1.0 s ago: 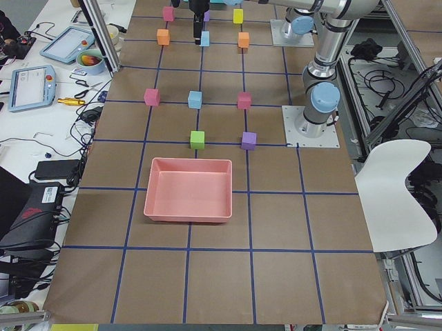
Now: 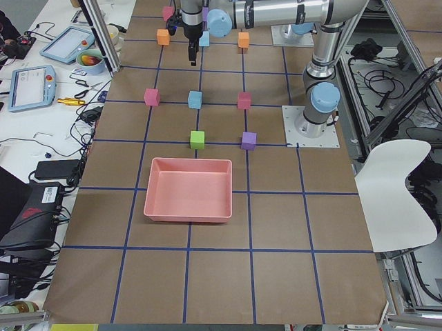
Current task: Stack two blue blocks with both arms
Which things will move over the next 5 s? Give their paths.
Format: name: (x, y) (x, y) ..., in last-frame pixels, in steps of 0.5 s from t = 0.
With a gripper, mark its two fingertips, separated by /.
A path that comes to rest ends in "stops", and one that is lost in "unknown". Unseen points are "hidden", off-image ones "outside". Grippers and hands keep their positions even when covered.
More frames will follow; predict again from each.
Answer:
light blue block: (195, 100) (195, 100) (195, 100) (195, 100) (194, 100) (193, 99) (192, 98) (187, 96) (180, 93) (174, 91) (170, 86)
light blue block: (204, 39) hidden hidden hidden (200, 38) (192, 36) (184, 34) hidden hidden hidden hidden
right gripper: (193, 66)/(193, 59) (191, 80)/(189, 74) (188, 94)/(187, 88) (191, 100)/(190, 93) (192, 102)/(191, 96) (191, 102)/(190, 95) (190, 101)/(189, 95) (185, 99)/(184, 93) (178, 96)/(177, 90) (172, 94)/(171, 88) (169, 90)/(167, 84)
left gripper: outside outside (198, 17)/(198, 11) (199, 31)/(199, 25) (196, 38)/(196, 32) (187, 36)/(187, 31) (178, 34)/(178, 29) (173, 40)/(173, 35) (169, 50)/(169, 45) (167, 54)/(167, 49) (168, 54)/(168, 49)

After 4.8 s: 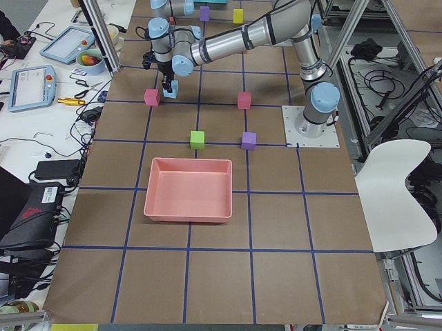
light blue block: (171, 89) (170, 82) (169, 76) (169, 69) (170, 62) (171, 55) stops
right gripper: (169, 92)/(167, 87) (169, 85)/(167, 80) (168, 78)/(166, 73) (168, 72)/(166, 66) (169, 65)/(167, 59) (170, 58)/(168, 52) (171, 59)/(168, 52) (170, 57)/(168, 50) (168, 50)/(166, 43) (190, 49)/(188, 43) (210, 49)/(208, 43)

